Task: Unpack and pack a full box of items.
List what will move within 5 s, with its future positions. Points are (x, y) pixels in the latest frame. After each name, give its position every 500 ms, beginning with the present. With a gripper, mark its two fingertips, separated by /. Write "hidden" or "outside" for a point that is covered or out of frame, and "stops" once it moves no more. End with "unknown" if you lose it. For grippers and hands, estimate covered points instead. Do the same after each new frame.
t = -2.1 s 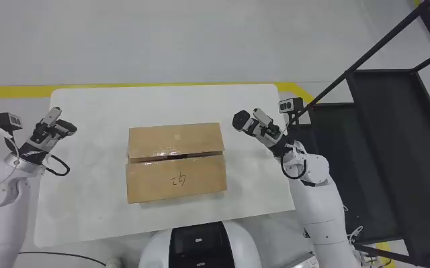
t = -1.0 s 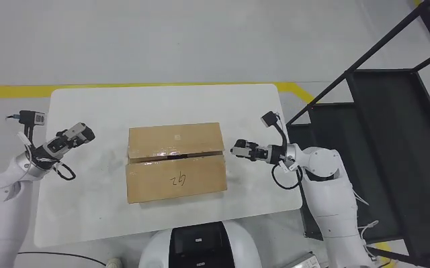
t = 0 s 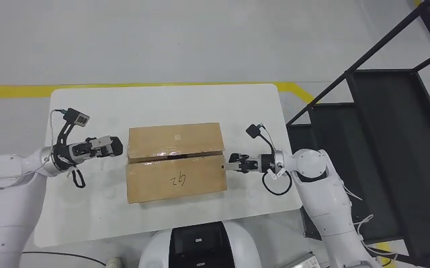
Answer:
robot's left gripper: (125, 144)/(110, 139) (131, 149)/(113, 137) (136, 150)/(117, 135) (138, 138)/(103, 116) (131, 109)/(89, 84) (137, 90)/(110, 61) (144, 98)/(139, 77) (140, 92)/(125, 77) (139, 93)/(125, 78) (139, 93)/(125, 78) (118, 107)/(102, 93)
robot's right gripper: (223, 167)/(230, 162) (223, 167)/(229, 162) (223, 168)/(228, 162) (224, 176)/(224, 168) (225, 200)/(217, 187) (217, 228)/(219, 208) (210, 231)/(217, 210) (215, 231)/(212, 210) (181, 183)/(186, 184) (176, 180)/(183, 183) (154, 170)/(171, 178)

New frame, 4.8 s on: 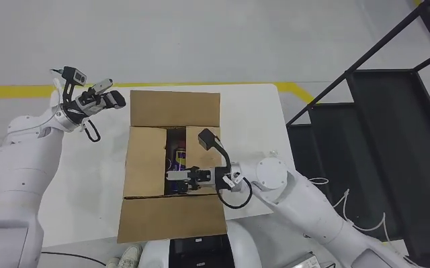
robot's left gripper: (126, 96)/(109, 81) (122, 131)/(107, 119) (124, 126)/(103, 113) (111, 116)/(67, 105) (115, 120)/(75, 107) (114, 131)/(106, 113) (117, 141)/(122, 125) (131, 127)/(125, 118) (171, 141)/(179, 132) (188, 149)/(200, 141) (201, 144)/(202, 144)
robot's right gripper: (168, 175)/(177, 183) (144, 173)/(170, 178) (131, 183)/(157, 188) (99, 189)/(116, 186) (74, 195)/(102, 188) (88, 194)/(115, 184) (136, 179)/(156, 174) (171, 169)/(185, 172) (226, 154)/(226, 165) (239, 153)/(235, 164) (237, 157)/(232, 167)

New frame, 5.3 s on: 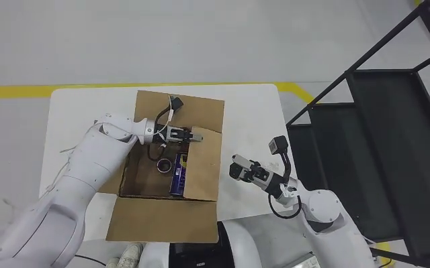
blue WD-40 spray can: (179, 170) (181, 161) stops
robot's left gripper: (204, 139)/(204, 139) (202, 123)/(202, 123) (214, 128)/(219, 119) (230, 132)/(231, 115) (201, 96)/(202, 87) (151, 88)/(145, 84) (110, 88)/(94, 82) (92, 89)/(75, 81) stops
robot's right gripper: (235, 157)/(231, 167) (232, 156)/(229, 166) (247, 162)/(232, 167) (244, 176)/(228, 179) (233, 152)/(231, 167) (222, 147)/(226, 165) (186, 152)/(209, 154) (156, 161)/(193, 149) (155, 157)/(193, 145) (167, 156)/(204, 143) (170, 155)/(205, 144)

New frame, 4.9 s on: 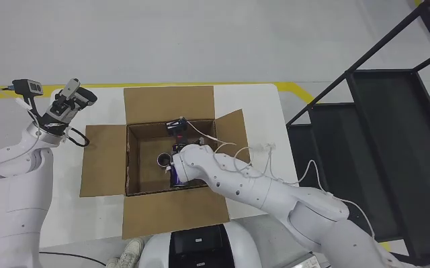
blue WD-40 spray can: (179, 162) (178, 162) (176, 162) (174, 162) (175, 153) (204, 135) (232, 131) (232, 131) (254, 122) (275, 113) (291, 107)
short metal tube: (164, 160) (160, 162) (157, 164) stops
robot's right gripper: (170, 155)/(205, 143) (165, 160)/(199, 147) (161, 163)/(195, 149) (168, 160)/(186, 153) (160, 146)/(180, 141) (191, 127)/(210, 123) (228, 122)/(240, 119) (228, 122)/(241, 119) (279, 89)/(284, 94) (305, 83)/(315, 91) (286, 99)/(303, 103)

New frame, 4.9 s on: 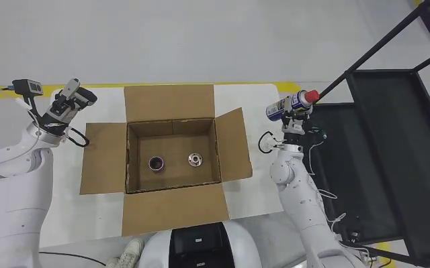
blue WD-40 spray can: (292, 106) (289, 113) (284, 117) (281, 118) (280, 121) (280, 125) stops
robot's right gripper: (288, 97)/(305, 101) (283, 105)/(302, 109) (278, 108)/(295, 112) (275, 110)/(292, 114) (274, 111)/(292, 115) (267, 116)/(300, 123) (272, 113)/(306, 121) (283, 114)/(322, 119) (298, 115)/(334, 122) (300, 114)/(330, 118) (258, 132)/(287, 121)

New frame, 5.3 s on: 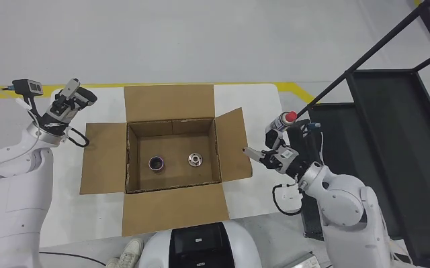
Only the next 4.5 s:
robot's right gripper: (243, 152)/(268, 135) (241, 152)/(266, 136) (192, 174)/(218, 147) (164, 182)/(194, 153) (164, 182)/(194, 152) (151, 181)/(177, 146) (144, 184)/(167, 151) (144, 180)/(167, 150) (152, 170)/(161, 159) (149, 164)/(159, 152)

